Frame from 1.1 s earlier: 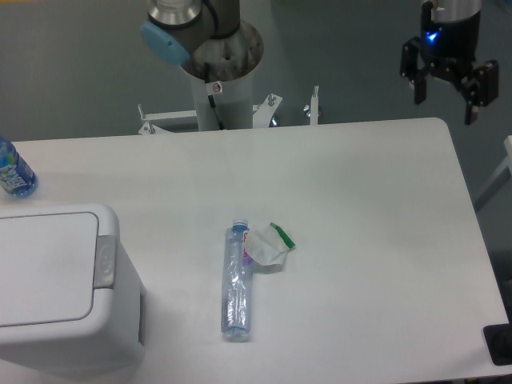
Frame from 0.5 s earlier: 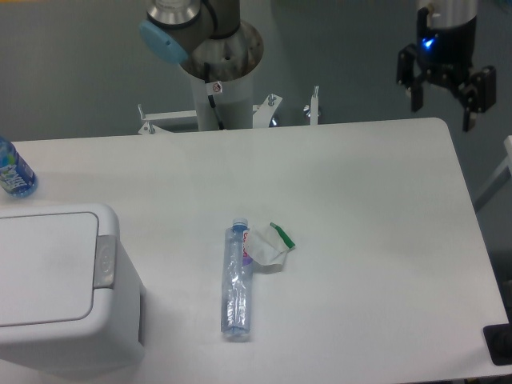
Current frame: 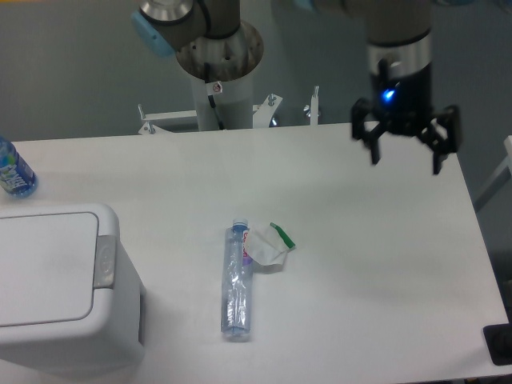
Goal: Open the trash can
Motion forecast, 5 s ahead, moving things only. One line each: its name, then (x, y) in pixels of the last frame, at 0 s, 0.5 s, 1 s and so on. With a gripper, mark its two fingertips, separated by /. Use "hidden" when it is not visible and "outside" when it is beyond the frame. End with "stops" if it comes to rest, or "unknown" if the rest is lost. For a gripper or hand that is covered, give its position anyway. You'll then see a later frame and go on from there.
gripper: (437, 172)/(379, 164) (350, 220)/(290, 221) (257, 264)/(193, 265) (208, 266)/(142, 262) (172, 265)/(105, 259) (174, 268)/(108, 262) (175, 271)/(110, 265) (175, 271)/(110, 265) (175, 273)/(110, 268) (176, 275)/(111, 270) (190, 275)/(117, 266)

